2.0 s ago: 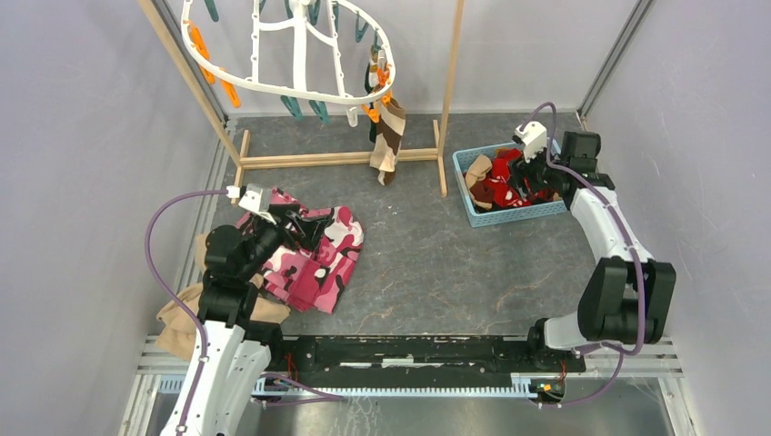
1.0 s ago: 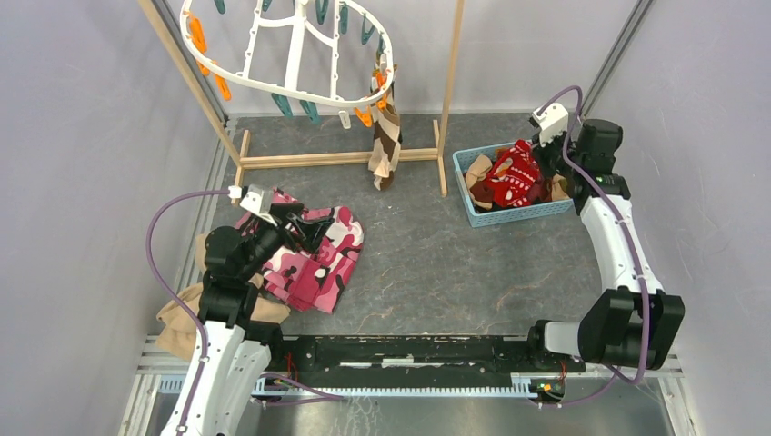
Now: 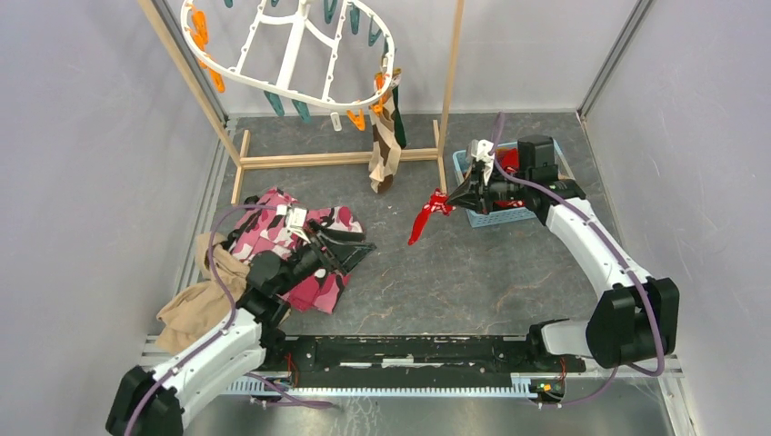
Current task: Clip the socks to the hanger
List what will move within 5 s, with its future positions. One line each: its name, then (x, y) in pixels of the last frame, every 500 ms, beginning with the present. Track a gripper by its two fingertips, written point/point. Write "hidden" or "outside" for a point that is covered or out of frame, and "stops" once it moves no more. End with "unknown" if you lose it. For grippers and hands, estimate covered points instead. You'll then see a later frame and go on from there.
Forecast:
red patterned sock: (428, 216) (428, 215) (428, 217) (425, 215) (416, 209) (390, 208) (413, 243) (415, 252) (414, 257) (426, 267) (429, 247)
red patterned sock: (511, 181) (511, 175) (511, 172) (512, 171) (512, 171) (513, 169) (514, 169) (519, 169) stops
robot's left gripper: (365, 234)/(375, 243) (397, 251)/(405, 241) (412, 250)/(411, 228) (425, 227)/(421, 220) (394, 205)/(394, 205) (400, 200)/(400, 200) (395, 241)/(395, 241) (398, 250)/(398, 250) (397, 246)/(397, 246) (397, 251)/(397, 251) (381, 251)/(396, 281)
robot's right gripper: (446, 200)/(446, 200) (445, 204)/(445, 204) (443, 205)/(443, 205) (440, 207)/(440, 207) (440, 214)/(441, 212) (448, 221)/(448, 200) (441, 234)/(437, 203) (421, 257)/(412, 227) (418, 258)/(410, 238) (411, 247)/(411, 247) (421, 236)/(421, 236)

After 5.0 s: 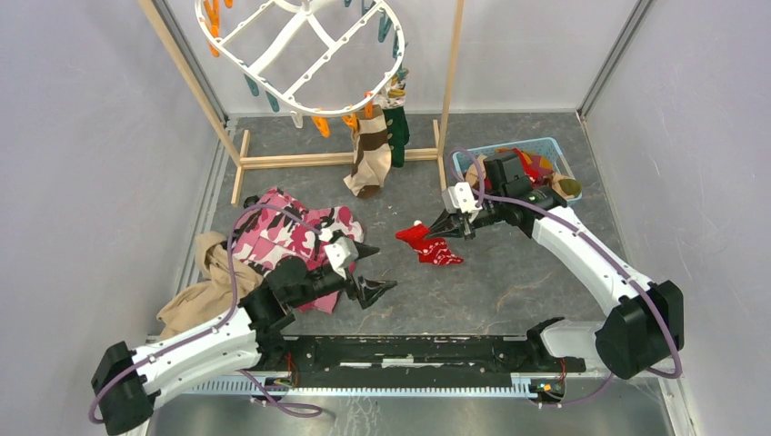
red patterned sock: (429, 246) (429, 252) (429, 254) (428, 258) (426, 256) (420, 252) (419, 241) (420, 243) (416, 241) (386, 204) (362, 196)
robot's left gripper: (380, 249)/(396, 279) (393, 239)/(402, 265) (407, 243)/(407, 243) (405, 246)/(405, 246) (404, 246)/(404, 246) (399, 239)/(400, 241) (332, 195)/(357, 207) (309, 191)/(322, 191) (301, 169)/(304, 168) (354, 171)/(356, 171) (359, 173)/(362, 173)
robot's right gripper: (422, 236)/(422, 236) (423, 241)/(423, 241) (423, 244)/(423, 244) (421, 243)/(419, 236) (418, 240)/(416, 231) (415, 228)/(415, 228) (414, 221)/(414, 221) (414, 225)/(414, 225) (409, 222)/(409, 222) (386, 181)/(386, 181) (360, 168)/(360, 168)

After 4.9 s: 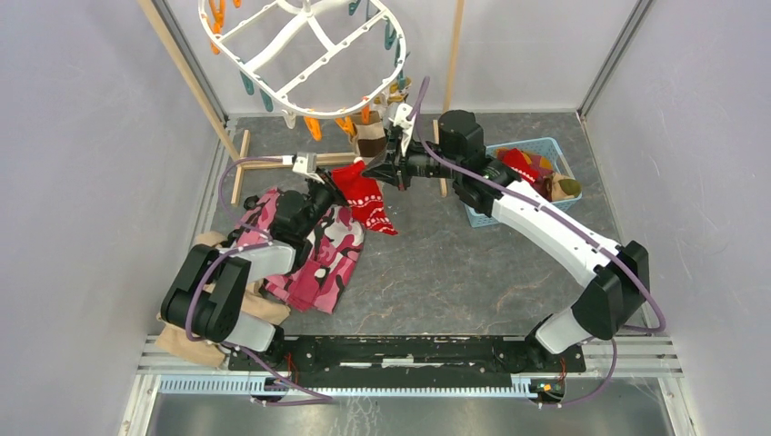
red patterned sock: (363, 198) (359, 186) (369, 179) (384, 170) (387, 173) (385, 176) (382, 171) stops
white round clip hanger: (301, 45) (293, 45) (291, 42) (291, 40) (290, 41) (289, 42) (293, 43) (292, 43) (290, 43) stops
robot's left gripper: (360, 171)/(362, 171) (322, 193)/(332, 192) (322, 181)/(342, 187) (332, 165)/(350, 173) (346, 157)/(368, 158) (348, 143)/(371, 140) (338, 133)/(360, 130) (335, 129)/(353, 126) (338, 116)/(357, 115) (340, 113)/(358, 111) (347, 112)/(354, 111)
robot's right gripper: (362, 170)/(362, 170) (357, 159)/(357, 159) (366, 155)/(366, 155) (385, 143)/(385, 143) (385, 148)/(385, 148) (381, 148)/(381, 148) stops

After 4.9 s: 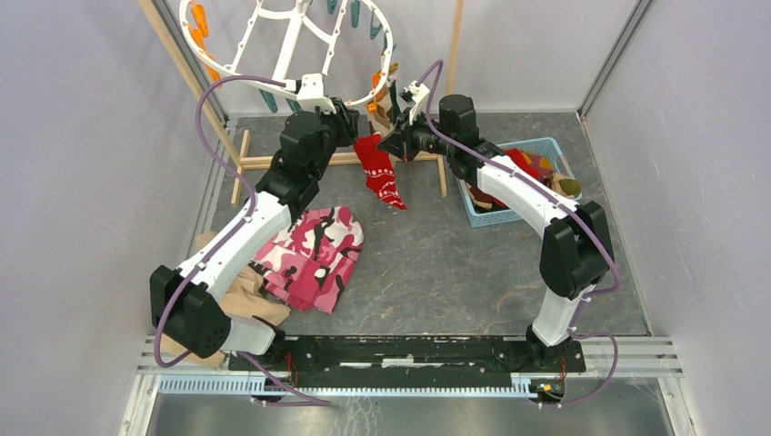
red patterned sock: (378, 170) (373, 167) (368, 164) (364, 161) (363, 159) (366, 156) stops
red patterned sock: (520, 169) (520, 169) (520, 169) (520, 169) (520, 170) (516, 175) (513, 180) stops
robot's left gripper: (346, 112)/(355, 111) (349, 111)/(355, 111) (349, 109)/(354, 109) (349, 108)/(355, 108) (348, 107)/(354, 107) (348, 109)/(354, 109) (348, 109)/(354, 109) (351, 110)/(356, 111) (343, 110)/(364, 111) (329, 123)/(358, 124) (329, 185)/(356, 194)
robot's right gripper: (379, 144)/(379, 144) (378, 144)/(378, 144) (369, 140)/(369, 140) (365, 134)/(365, 134) (363, 132)/(363, 132) (367, 127)/(367, 127) (370, 123)/(370, 123) (370, 120)/(370, 120) (370, 120)/(370, 120) (375, 134)/(379, 128) (414, 166)/(419, 148)

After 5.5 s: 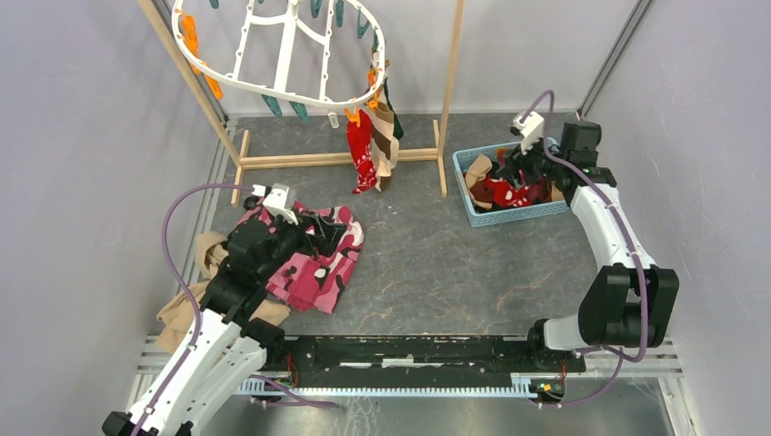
red patterned sock: (511, 183) (509, 180) (511, 179) (523, 173) (525, 164) (510, 171) (481, 193) (459, 216) (445, 233) (441, 245) (436, 258)
robot's left gripper: (316, 218)/(345, 225) (311, 223)/(340, 228) (308, 222)/(337, 227) (309, 223)/(337, 227) (319, 220)/(345, 228) (336, 230)/(353, 236) (356, 229)/(362, 233) (394, 234)/(400, 234) (414, 238)/(427, 257) (435, 248)/(440, 261) (433, 263)/(433, 263)
robot's right gripper: (497, 172)/(512, 158) (515, 187)/(526, 180) (516, 186)/(517, 186) (543, 164)/(543, 164) (541, 155)/(541, 155) (524, 161)/(524, 161) (494, 182)/(494, 182) (462, 210)/(462, 210) (454, 217)/(454, 217) (451, 218)/(451, 218) (453, 211)/(454, 199)

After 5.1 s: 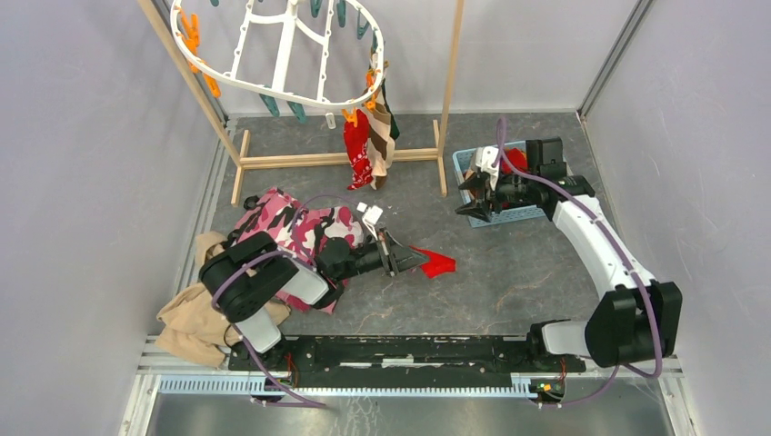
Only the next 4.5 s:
red patterned sock: (435, 261) (431, 255) (428, 249) (423, 247) (412, 255) (410, 258) (406, 256) (403, 255) (398, 251) (394, 246)
robot's left gripper: (430, 258)/(430, 258) (425, 249)/(425, 249) (426, 243)/(426, 243) (415, 243)/(414, 235) (378, 233)/(390, 253) (398, 246)/(410, 274) (412, 249)/(414, 254) (398, 254)/(398, 254) (389, 243)/(389, 243) (383, 237)/(383, 237)
robot's right gripper: (455, 211)/(458, 188) (453, 250)/(443, 214) (440, 254)/(433, 234) (432, 240)/(432, 240) (423, 247)/(423, 247) (422, 249)/(422, 249) (421, 250)/(421, 250) (423, 255)/(418, 235) (406, 250)/(401, 230) (395, 243)/(391, 228)

